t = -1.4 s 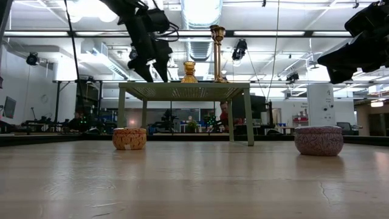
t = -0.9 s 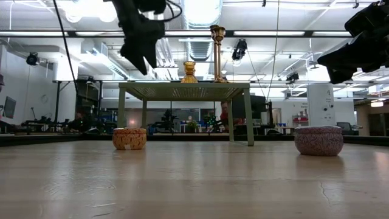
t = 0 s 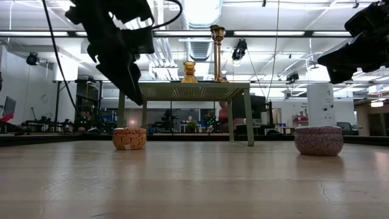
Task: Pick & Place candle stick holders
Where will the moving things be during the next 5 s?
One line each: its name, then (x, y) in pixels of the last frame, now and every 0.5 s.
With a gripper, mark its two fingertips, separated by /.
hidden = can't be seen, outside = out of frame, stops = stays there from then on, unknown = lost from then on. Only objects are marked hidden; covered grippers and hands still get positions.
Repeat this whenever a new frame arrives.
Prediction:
orange patterned candle tin: (129, 139) (130, 139) (130, 139) (132, 133) (143, 107) (154, 81) (161, 68) (161, 76) (162, 82) stops
robot's left gripper: (142, 101)/(136, 97) (141, 120)/(135, 121) (137, 132)/(132, 135) (137, 136)/(133, 139) (150, 113)/(146, 107) (159, 70)/(157, 66) (155, 73)/(160, 72) (160, 82)/(166, 80) (157, 84)/(165, 83) (157, 80)/(166, 78) (153, 66)/(161, 61)

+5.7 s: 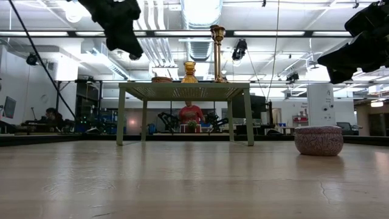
robot's left gripper: (140, 54)/(141, 51) (126, 38)/(126, 38) (108, 40)/(107, 40) (94, 39)/(93, 38) (97, 56)/(97, 56) (98, 62)/(97, 61) stops
robot's right gripper: (318, 62)/(318, 62) (318, 62)/(318, 62) (318, 62)/(318, 62) (318, 62)/(318, 62) (318, 62)/(318, 62) (318, 62)/(318, 62) (318, 62)/(318, 62) (318, 62)/(318, 62) (311, 65)/(311, 65) (318, 24)/(318, 24) (325, 13)/(325, 13)

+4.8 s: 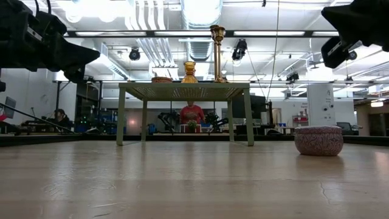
clear ribbed glass candle holder: hidden hidden hidden hidden hidden hidden hidden hidden hidden (305, 54) (212, 46)
robot's right gripper: (321, 13)/(321, 13) outside (314, 0)/(312, 4) (346, 3)/(332, 27) outside outside outside outside outside/(384, 82) (289, 35)/(283, 45) (205, 34)/(209, 42)

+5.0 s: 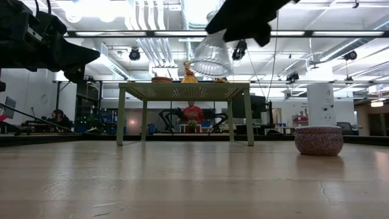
clear ribbed glass candle holder: (213, 46) (190, 47) (188, 57) (186, 63) (186, 63) (185, 63) (185, 66) stops
robot's right gripper: (208, 32)/(212, 40) (185, 33)/(192, 40) (182, 37)/(190, 42) (182, 51)/(191, 54) (181, 55)/(189, 57) (180, 55)/(188, 56) (179, 62)/(187, 62) (178, 62)/(189, 62) (178, 63)/(189, 63) stops

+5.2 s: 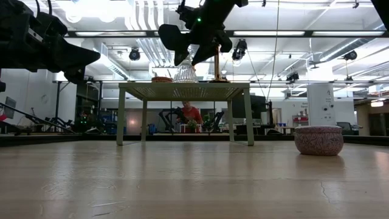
robot's right gripper: (177, 64)/(192, 64) (174, 63)/(191, 64) (175, 64)/(191, 65) (177, 65)/(193, 65) (181, 67)/(196, 65) (185, 65)/(199, 61) (186, 65)/(200, 62) (175, 55)/(188, 54) (206, 57)/(206, 57) (288, 58)/(288, 58) (326, 81)/(318, 83)

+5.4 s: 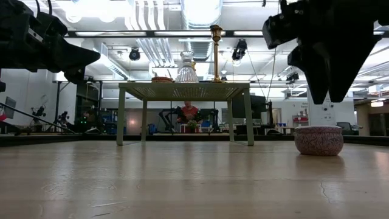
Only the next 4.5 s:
pink patterned candle tin: (318, 141) (318, 141) (319, 141) (320, 141) (310, 141) (235, 107) (189, 125) (164, 136) (163, 141) (163, 141)
robot's right gripper: (334, 102)/(318, 104) (315, 120)/(309, 120) (319, 125)/(310, 129) (320, 138)/(310, 140) (314, 151)/(305, 150) (236, 114)/(233, 121) (180, 128)/(182, 128) (156, 139)/(160, 137) (163, 131)/(165, 132) (160, 87)/(163, 97)

